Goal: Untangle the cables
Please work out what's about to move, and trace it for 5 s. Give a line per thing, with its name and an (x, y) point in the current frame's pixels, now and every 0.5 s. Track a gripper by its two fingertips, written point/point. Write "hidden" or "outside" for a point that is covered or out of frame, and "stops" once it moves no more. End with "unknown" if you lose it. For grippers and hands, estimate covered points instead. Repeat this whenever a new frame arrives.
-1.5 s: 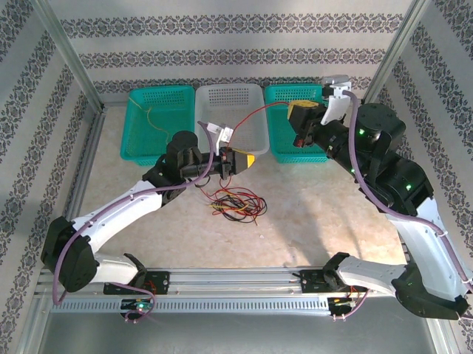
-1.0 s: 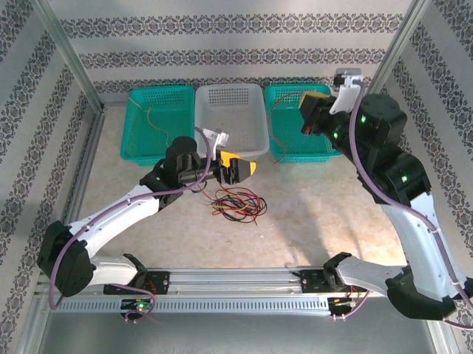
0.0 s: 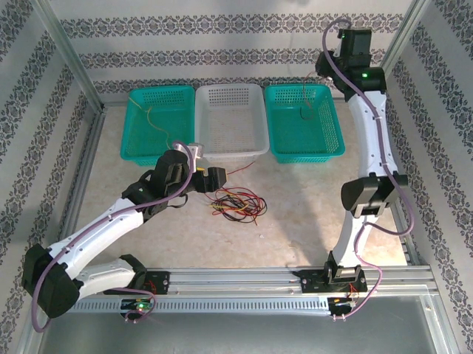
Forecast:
red cable: (307, 100) (305, 118) (303, 136) stops
black cable: (241, 206) (241, 206) (241, 206) (242, 203) (243, 200) (249, 180) (257, 155) (265, 139) (258, 136) (256, 142) (257, 145)
robot's left gripper: (205, 171)/(224, 173) (205, 177)/(223, 177) (206, 188)/(219, 187) (208, 196)/(220, 194) (221, 196)/(232, 194) (229, 192)/(238, 190) (221, 170)/(232, 169) (225, 159)/(233, 157) (231, 153)/(234, 153) (242, 169)/(242, 169) (260, 194)/(260, 194)
robot's right gripper: (324, 61)/(330, 63) (302, 112)/(313, 115) (255, 196)/(267, 197) (259, 203)/(267, 205) (258, 192)/(258, 192) (263, 165)/(263, 165) (279, 140)/(279, 140) (291, 125)/(291, 125) (283, 121)/(284, 121) (281, 106)/(281, 106) (261, 95)/(261, 95)

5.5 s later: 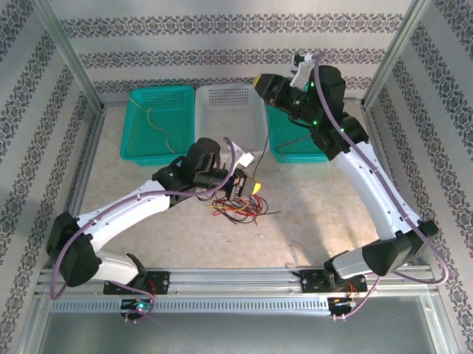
black cable: (261, 149) (242, 110) (231, 121) (229, 126) stops
red cable: (239, 202) (239, 202) (239, 202) (239, 202) (239, 202) (239, 202) (237, 199) (237, 194) (241, 183) (252, 169) (261, 151)
yellow cable: (230, 204) (230, 204) (230, 204) (230, 204) (230, 204) (230, 204) (230, 204) (232, 201) (237, 193) (254, 182) (251, 177)
black cable: (240, 207) (240, 207) (240, 207) (240, 207) (240, 207) (240, 207) (242, 208) (243, 206) (244, 197) (247, 188) (251, 185)
robot's left gripper: (259, 185)/(259, 185) (228, 105)/(228, 105) (222, 119)/(236, 117) (201, 135)/(215, 135) (194, 187)/(206, 184) (198, 193)/(209, 190) (201, 189)/(213, 185) (225, 173)/(235, 174) (245, 166)/(253, 170) (253, 177)/(260, 180) (247, 192)/(248, 193)
robot's right gripper: (257, 80)/(261, 83) (295, 85)/(308, 96) (298, 147)/(311, 156) (259, 191)/(274, 194) (237, 192)/(251, 188) (236, 194)/(249, 189) (243, 190)/(244, 190) (247, 155)/(247, 155) (259, 123)/(259, 123) (271, 100)/(271, 100) (289, 82)/(289, 82)

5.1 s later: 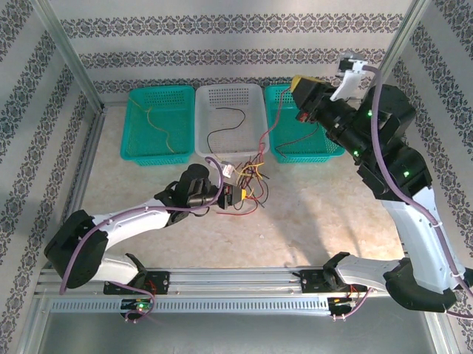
red cable: (262, 148) (264, 152) (266, 157) (268, 162) (262, 162) (262, 164) (259, 161) (255, 156) (251, 151) (248, 136) (231, 101)
yellow cable: (250, 177) (253, 182) (257, 187) (261, 192) (259, 194) (260, 194) (259, 194) (257, 192) (255, 190) (258, 187) (253, 201)
red cable: (242, 194) (241, 194) (240, 194) (239, 195) (233, 194) stops
black cable: (252, 185) (253, 189) (255, 193) (256, 197) (251, 198) (251, 198) (250, 198) (249, 198) (247, 198) (245, 200) (238, 206)
robot's left gripper: (245, 193)/(245, 193) (230, 205)/(230, 205) (224, 205)/(238, 208) (233, 162)/(249, 176) (260, 156)/(268, 162) (266, 151)/(272, 158) (268, 153)/(272, 159) (271, 153)/(271, 153) (262, 131)/(262, 131) (257, 120)/(257, 120) (235, 83)/(235, 83)
robot's right gripper: (295, 78)/(296, 78) (326, 71)/(326, 71) (334, 67)/(334, 67) (296, 84)/(296, 84) (287, 84)/(287, 84) (283, 88)/(283, 88) (284, 87)/(284, 87) (276, 104)/(283, 106) (262, 184)/(274, 186) (258, 188)/(260, 188) (263, 203)/(264, 203)

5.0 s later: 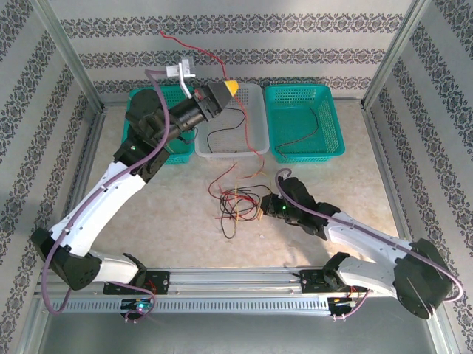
red cable: (231, 101) (185, 101) (213, 99) (223, 110) (225, 117) (238, 114) (268, 98) (299, 83) (304, 107) (309, 128) (311, 132)
robot's left gripper: (236, 83)/(236, 83) (215, 65)/(215, 65) (234, 89)/(234, 89) (238, 96)/(238, 96) (239, 97)/(239, 97) (236, 103)/(239, 100) (211, 126)/(228, 122) (200, 142)/(220, 141) (203, 151)/(221, 149) (204, 153)/(222, 152) (202, 155)/(223, 153)
robot's right gripper: (262, 202)/(263, 203) (264, 200)/(275, 204) (262, 152)/(278, 147) (240, 141)/(253, 135) (240, 136)/(247, 131) (246, 137)/(246, 137) (283, 97)/(283, 97) (315, 69)/(315, 69) (323, 102)/(323, 102) (325, 109)/(328, 110) (315, 107)/(331, 109)

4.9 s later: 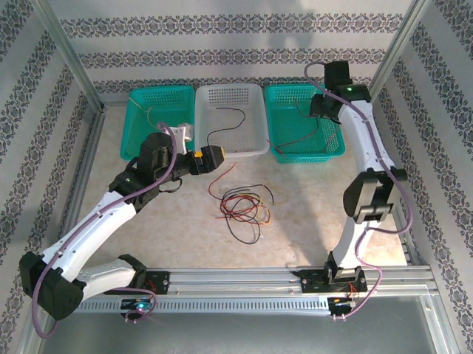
yellow cable: (261, 204) (261, 204) (261, 205) (261, 205) (261, 206) (260, 204) (256, 192) (252, 180) (243, 172) (239, 165) (232, 152)
robot's left gripper: (202, 154)/(223, 152) (213, 171)/(224, 169) (213, 182)/(222, 181) (211, 173)/(220, 171) (212, 166)/(222, 165) (212, 167)/(222, 166) (212, 167)/(222, 166) (220, 165)/(232, 164) (234, 167)/(244, 166) (242, 170)/(246, 170) (221, 159)/(221, 159)
robot's right gripper: (317, 110)/(332, 113) (271, 177)/(285, 176) (261, 199)/(272, 201) (260, 198)/(260, 198) (261, 182)/(267, 181) (257, 196)/(266, 196) (262, 191)/(262, 191) (255, 181)/(255, 181) (247, 179)/(247, 179) (243, 170)/(243, 170) (259, 152)/(259, 152)

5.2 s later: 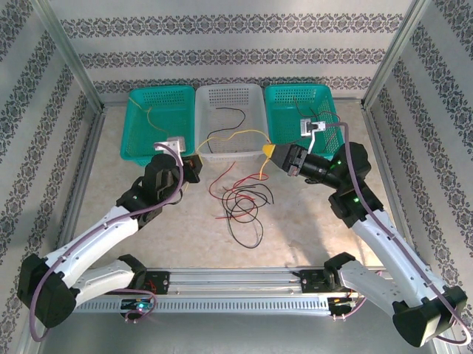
yellow cable: (228, 146) (222, 143) (221, 135) (224, 127) (231, 122) (236, 118) (228, 121) (220, 126) (223, 122) (231, 116) (235, 113)
red cable: (235, 191) (233, 193) (231, 194) (231, 194) (233, 190) (234, 188) (233, 189) (232, 189) (233, 187) (235, 185) (236, 181)
robot's left gripper: (198, 156)/(199, 156) (190, 152)/(190, 152) (190, 131)/(190, 131) (200, 116)/(214, 119) (217, 156)/(229, 160) (238, 163)/(246, 169) (236, 153)/(240, 159) (245, 158)/(247, 162) (244, 150)/(244, 150) (219, 187)/(223, 176) (196, 124)/(203, 118)
robot's right gripper: (264, 147)/(264, 147) (248, 158)/(248, 158) (239, 166)/(239, 166) (238, 166)/(238, 166) (252, 135)/(252, 135) (251, 134)/(251, 134) (247, 140)/(247, 140) (240, 143)/(240, 143) (239, 149)/(239, 149) (253, 132)/(253, 132) (253, 132)/(253, 132)

